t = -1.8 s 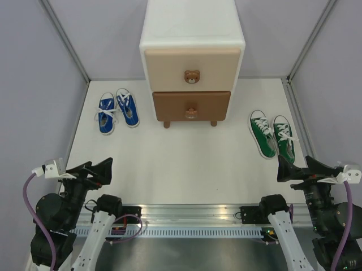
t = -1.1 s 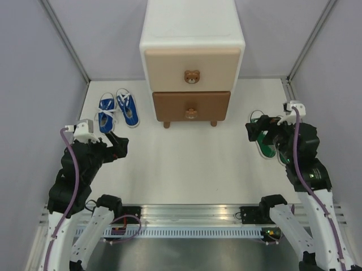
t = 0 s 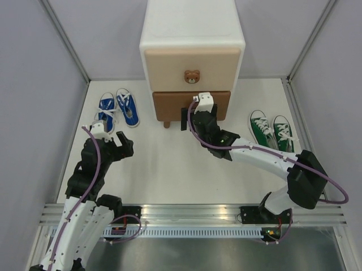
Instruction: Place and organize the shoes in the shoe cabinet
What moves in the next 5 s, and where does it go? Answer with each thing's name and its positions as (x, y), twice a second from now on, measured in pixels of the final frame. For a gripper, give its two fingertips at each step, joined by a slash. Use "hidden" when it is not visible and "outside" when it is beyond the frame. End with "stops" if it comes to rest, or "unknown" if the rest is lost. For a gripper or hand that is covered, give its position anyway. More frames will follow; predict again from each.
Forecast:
brown-fronted drawer: (192, 106) (192, 106) (192, 108) (193, 114) (195, 124) (196, 132) (195, 133) stops
robot's right gripper: (184, 116)/(204, 113) (183, 112)/(199, 112) (186, 112)/(198, 112) (187, 127)/(200, 126) (191, 152)/(205, 152) (191, 167)/(205, 166) (187, 171)/(202, 170) (184, 175)/(207, 173) (191, 167)/(214, 163) (200, 122)/(224, 122) (245, 100)/(267, 106)

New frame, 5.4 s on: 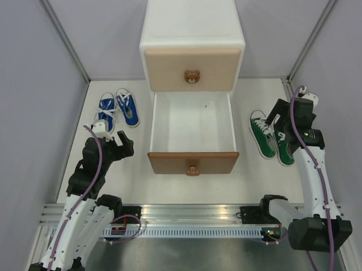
green sneaker: (262, 134) (262, 134) (262, 134) (262, 134) (262, 134) (262, 134) (263, 131) (265, 120) (273, 91) (250, 93) (214, 104)
robot's right gripper: (271, 118)/(291, 128) (290, 138)/(304, 153) (288, 141)/(300, 154) (266, 137)/(278, 144) (269, 141)/(277, 146) (270, 145)/(276, 148) (268, 146)/(268, 146) (272, 137)/(272, 137) (278, 114)/(278, 114) (258, 116)/(258, 116) (235, 117)/(235, 117)

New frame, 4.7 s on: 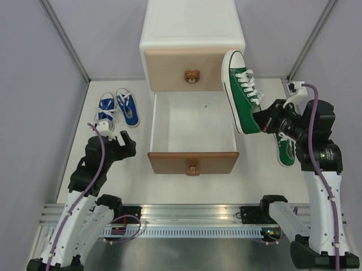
green sneaker: (242, 93) (194, 112) (172, 121) (184, 124) (185, 125) (182, 124) (180, 125) (179, 129) stops
robot's right gripper: (250, 115)/(250, 115) (208, 129)/(208, 129) (193, 130)/(193, 130) (206, 134)/(206, 134) (203, 136)/(203, 136) (195, 136)/(195, 136) (189, 140)/(189, 140) (187, 144)/(187, 144) (183, 142)/(188, 144) (176, 134)/(193, 141) (174, 125)/(196, 127)

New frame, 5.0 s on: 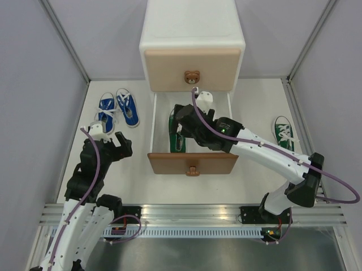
robot's right gripper: (174, 124)/(196, 126) (189, 118)/(212, 116) (232, 118)/(257, 121) (267, 133)/(287, 143) (289, 146)/(302, 161) (294, 146)/(302, 160) (290, 149)/(298, 160) (281, 147)/(292, 158) (278, 150)/(288, 159) (279, 152)/(283, 155) (281, 154)/(281, 154)

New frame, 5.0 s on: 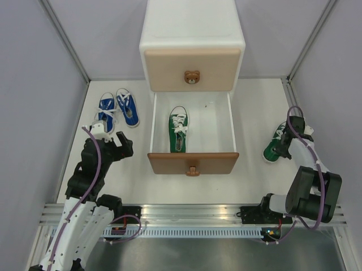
green sneaker: (279, 141) (279, 119) (273, 89) (234, 99) (196, 115) (187, 124) (201, 121) (204, 120) (205, 119) (203, 120) (199, 121)
robot's right gripper: (281, 154)/(281, 154) (282, 134)/(282, 134) (278, 109)/(278, 109) (252, 112)/(252, 112) (204, 129)/(204, 129) (201, 124)/(201, 124) (215, 126)/(215, 126) (216, 126)/(216, 126) (214, 128)/(214, 128) (214, 130)/(214, 130) (210, 132)/(210, 132)

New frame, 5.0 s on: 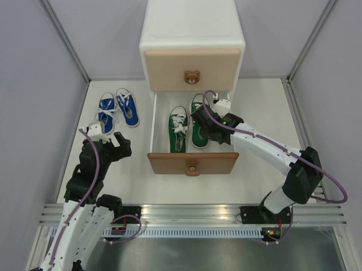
green sneaker: (199, 121) (200, 123) (201, 125) (201, 126) (201, 126) (202, 127) (203, 128) stops
robot's right gripper: (209, 132)/(209, 132) (209, 133)/(209, 133) (209, 136)/(209, 136) (210, 136)/(210, 136) (210, 136)/(210, 136) (210, 136)/(210, 137) (213, 137)/(213, 137) (213, 138)/(214, 138) (211, 135)/(217, 137) (204, 125)/(220, 131) (197, 116)/(218, 119)

